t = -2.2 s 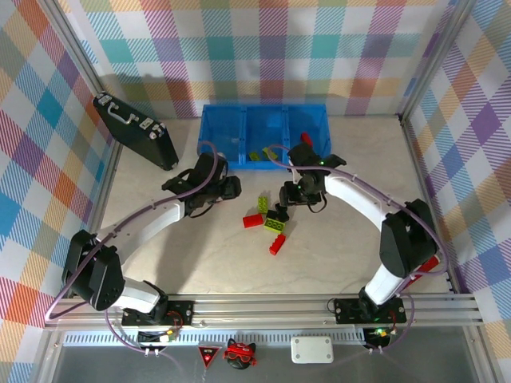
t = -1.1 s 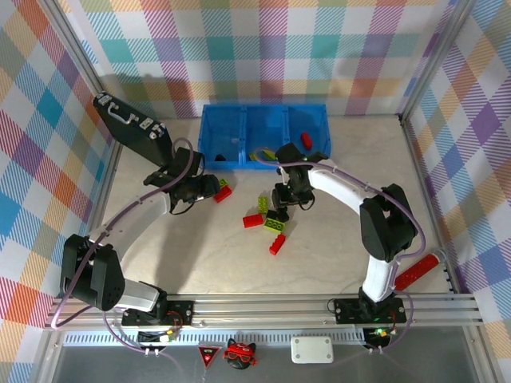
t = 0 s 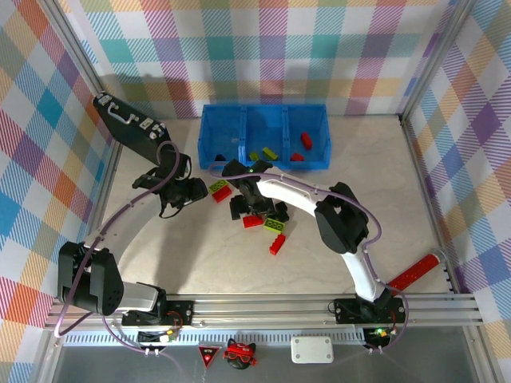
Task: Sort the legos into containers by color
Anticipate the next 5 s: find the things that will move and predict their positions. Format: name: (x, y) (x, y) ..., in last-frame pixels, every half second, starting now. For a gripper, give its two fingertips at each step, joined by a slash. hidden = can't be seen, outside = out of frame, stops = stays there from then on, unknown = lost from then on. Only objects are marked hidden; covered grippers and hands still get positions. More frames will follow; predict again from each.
red lego brick: (253, 220) (253, 220) (252, 220) (252, 215) (269, 196) (299, 176) (306, 165) (312, 156) (315, 156) stops
robot's left gripper: (189, 198)/(201, 192) (188, 199)/(200, 193) (187, 200)/(199, 194) (187, 199)/(200, 194) (190, 200)/(202, 195) (192, 201)/(204, 196) (191, 200)/(203, 194) (190, 201)/(202, 195) (191, 202)/(203, 196) (216, 201)/(229, 197) (256, 201)/(270, 200)
robot's right gripper: (240, 218)/(263, 214) (241, 223)/(264, 219) (242, 226)/(260, 222) (241, 222)/(259, 218) (261, 198)/(279, 197) (295, 171)/(313, 172) (297, 152)/(313, 152) (300, 156)/(318, 156) (305, 155)/(324, 156) (309, 145)/(329, 149) (318, 171)/(338, 175)

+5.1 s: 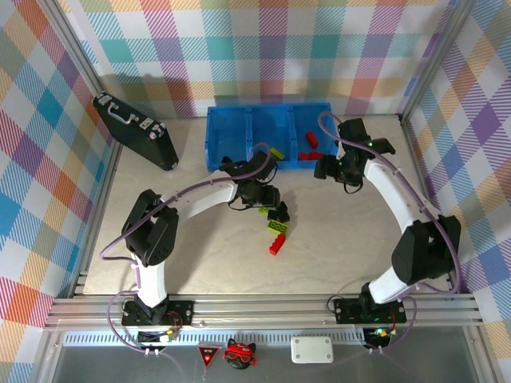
small black lego brick: (273, 215) (273, 215) (273, 215) (272, 213) (270, 210) (269, 207) hidden hidden hidden hidden (240, 155)
robot's left gripper: (261, 204)/(274, 203) (265, 214)/(277, 214) (268, 214)/(280, 214) (264, 218)/(276, 219) (265, 218)/(274, 219) (262, 207)/(271, 208) (233, 180)/(243, 180) (233, 154)/(242, 153) (228, 156)/(237, 155) stops
robot's right gripper: (321, 175)/(341, 179) (330, 178)/(351, 183) (330, 179)/(351, 184) (330, 180)/(351, 185) (330, 181)/(351, 185) (330, 181)/(351, 185) (332, 182)/(352, 186) (333, 184)/(354, 189) (335, 188)/(356, 192) (334, 188)/(355, 192) (330, 190)/(350, 195)

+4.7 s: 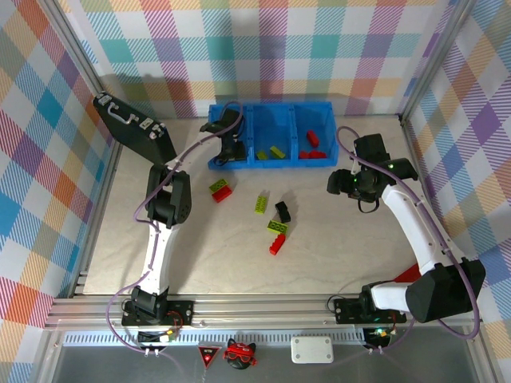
green lego brick: (277, 227) (277, 227) (277, 227) (277, 227) (277, 227) (277, 227) (276, 225) (275, 223) (272, 202) (272, 165) (272, 150)
robot's left gripper: (229, 158)/(240, 157) (227, 154)/(238, 154) (217, 161)/(229, 159) (209, 192)/(221, 189) (208, 196)/(220, 193) (207, 194)/(218, 192) (206, 194)/(218, 192) (206, 193)/(218, 191) (202, 198)/(214, 195) (197, 206)/(209, 203) (195, 208)/(207, 205)
robot's right gripper: (334, 188)/(355, 193) (326, 192)/(345, 197) (310, 198)/(327, 201) (288, 207)/(305, 207) (272, 218)/(297, 220) (266, 221)/(290, 229) (266, 224)/(285, 232) (267, 223)/(284, 229) (263, 203)/(280, 208) (263, 161)/(280, 161) (261, 147)/(277, 148)

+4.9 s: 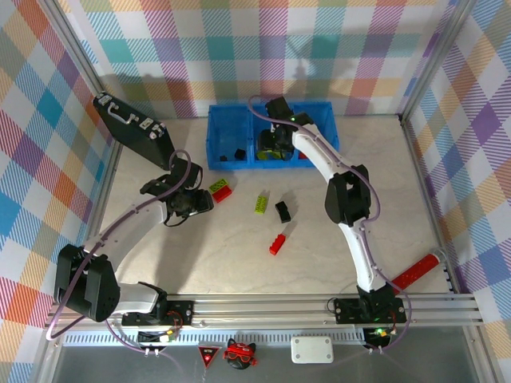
narrow red lego brick: (277, 244) (277, 244) (277, 244) (277, 244) (277, 244) (277, 244) (277, 244) (276, 244) (275, 244) (279, 227) (286, 200)
robot's right gripper: (263, 147)/(279, 147) (258, 153)/(276, 153) (260, 151)/(278, 151) (264, 154)/(283, 153) (275, 193)/(293, 190) (273, 225)/(291, 230) (271, 240)/(286, 246) (270, 243)/(280, 247) (271, 243)/(277, 246) (271, 238)/(278, 240) (269, 216)/(277, 215)

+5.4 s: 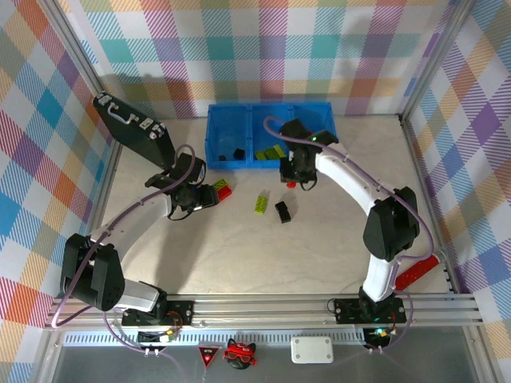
narrow red lego brick: (292, 179) (300, 163) (308, 147) stops
green lego brick: (218, 186) (218, 186) (218, 186) (218, 186) (218, 186) (218, 186) (218, 186) (218, 186) (218, 186) (222, 179) (236, 161)
robot's left gripper: (201, 204)/(213, 200) (204, 202)/(216, 199) (213, 206)/(227, 203) (211, 206)/(227, 203) (211, 201)/(224, 198) (211, 190)/(229, 183) (209, 187)/(229, 179) (207, 189)/(227, 179) (210, 188)/(226, 179) (211, 186)/(226, 179) (224, 159)/(239, 151)
robot's right gripper: (287, 179)/(295, 180) (301, 145)/(308, 146) (304, 142)/(311, 143) (303, 139)/(312, 139) (305, 119)/(316, 120) (313, 146)/(324, 147) (319, 161)/(331, 162) (320, 163)/(332, 165) stops

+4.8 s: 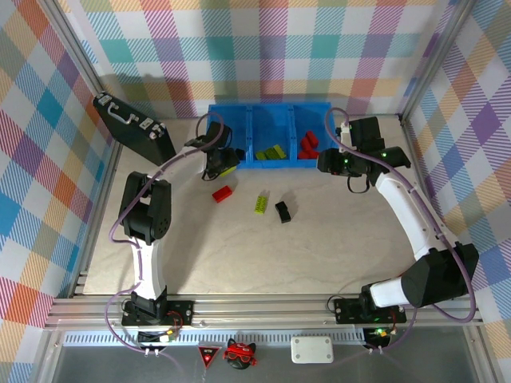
green lego brick: (226, 169) (250, 150) (269, 148) hidden hidden hidden hidden (267, 152) stops
robot's left gripper: (217, 170)/(232, 162) (242, 148)/(258, 141) (263, 141)/(279, 136) (267, 134)/(284, 133) (261, 141)/(279, 142) (260, 140)/(280, 141) (255, 140)/(276, 140) (239, 170)/(258, 168) (244, 188)/(263, 186) (270, 205)/(286, 204) (274, 216)/(291, 216)
robot's right gripper: (321, 163)/(333, 164) (324, 166)/(336, 168) (325, 173)/(337, 175) (326, 174)/(338, 176) (326, 175)/(338, 176) (325, 175)/(338, 177) (320, 184)/(332, 186) (300, 199)/(312, 200) (295, 208)/(307, 208) (324, 198)/(337, 201) (325, 198)/(338, 200)

